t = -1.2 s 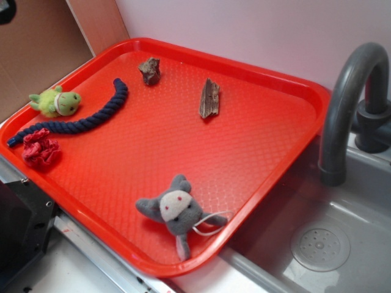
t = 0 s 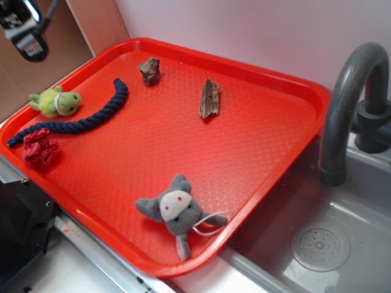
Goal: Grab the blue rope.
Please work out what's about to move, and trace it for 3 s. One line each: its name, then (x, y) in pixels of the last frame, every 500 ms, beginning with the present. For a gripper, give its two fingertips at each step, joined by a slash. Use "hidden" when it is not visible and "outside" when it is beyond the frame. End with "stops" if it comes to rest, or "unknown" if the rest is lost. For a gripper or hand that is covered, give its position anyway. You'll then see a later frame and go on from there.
blue rope: (84, 123) (84, 123) (84, 123) (84, 124) (85, 125) (86, 125) (73, 95)
robot's right gripper: (31, 26)/(41, 53) (51, 52)/(66, 80) (72, 86)/(85, 113) (89, 110)/(98, 135) (93, 115)/(99, 134) (97, 122)/(101, 133) (79, 87)/(83, 97)

